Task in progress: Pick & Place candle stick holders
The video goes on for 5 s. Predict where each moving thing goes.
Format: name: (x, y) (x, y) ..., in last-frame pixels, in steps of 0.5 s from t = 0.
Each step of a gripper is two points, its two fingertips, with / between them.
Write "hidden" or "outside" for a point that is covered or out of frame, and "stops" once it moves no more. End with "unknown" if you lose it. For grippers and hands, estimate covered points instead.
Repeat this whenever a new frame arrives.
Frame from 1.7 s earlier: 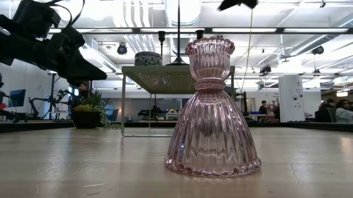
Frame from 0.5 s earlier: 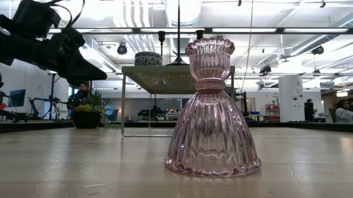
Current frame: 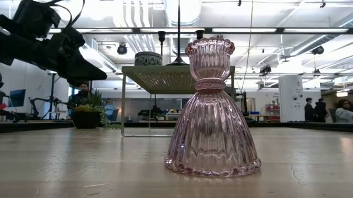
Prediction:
pink ribbed glass candlestick holder: hidden hidden hidden hidden hidden (352, 111) (352, 110) (351, 83) (313, 45) (263, 30) hidden
robot's right gripper: outside outside outside outside outside outside (352, 109)/outside (352, 88)/outside (294, 36)/(299, 39) (248, 26)/(252, 29) (217, 35)/(220, 38)

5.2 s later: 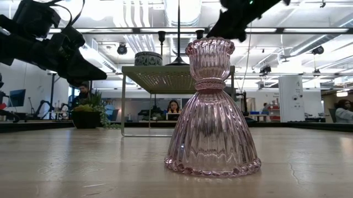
pink ribbed glass candlestick holder: hidden (192, 52) (186, 56) (183, 58) stops
robot's right gripper: (207, 38)/(209, 41) (186, 43)/(188, 46) (177, 55)/(179, 57) (175, 57)/(177, 59) (175, 58)/(177, 61) (174, 57)/(176, 60) (175, 58)/(176, 60) (169, 62)/(171, 64) (173, 63)/(175, 65) stops

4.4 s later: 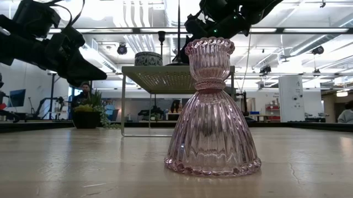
robot's right gripper: (173, 62)/(175, 65) (172, 61)/(174, 64) (172, 61)/(174, 64) (171, 60)/(175, 66) (187, 54)/(190, 62) (239, 15)/(238, 29) outside/(284, 2) (321, 51)/(297, 63) (288, 63)/(261, 83) (226, 58)/(222, 84) (195, 77)/(199, 94)

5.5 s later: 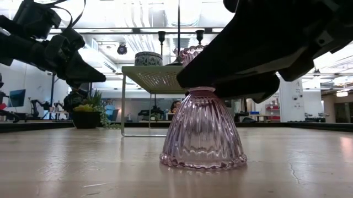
pink ribbed glass candlestick holder: (203, 108) (207, 81) (252, 21) (241, 23) (220, 43) hidden hidden hidden hidden hidden hidden
robot's right gripper: (181, 80)/(188, 94) (179, 77)/(183, 87) outside/(248, 1) (239, 15)/(243, 20) (207, 41)/(211, 45) (196, 60)/(200, 62) (194, 64)/(198, 66) (195, 66)/(199, 68) (194, 66)/(200, 68) (193, 65)/(201, 69) (192, 59)/(199, 63)

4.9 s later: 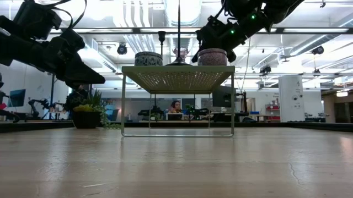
robot's left gripper: (104, 74)/(104, 71) (104, 74)/(104, 71) (104, 74)/(104, 72) (104, 74)/(103, 72) (104, 74)/(103, 72) (104, 75)/(103, 73) (104, 75)/(103, 73) (104, 75)/(103, 73) (101, 66)/(99, 63) (92, 37)/(91, 34) (85, 19)/(83, 14)
robot's right gripper: (192, 61)/(200, 65) (192, 46)/(200, 51) outside/(224, 5) outside (279, 26)/(279, 26) (276, 37)/(276, 37) stops

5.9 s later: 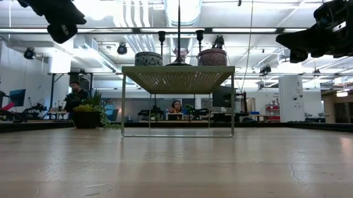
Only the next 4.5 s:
robot's left gripper: (86, 17)/(84, 12) (66, 33)/(64, 30) outside outside outside outside outside outside outside outside

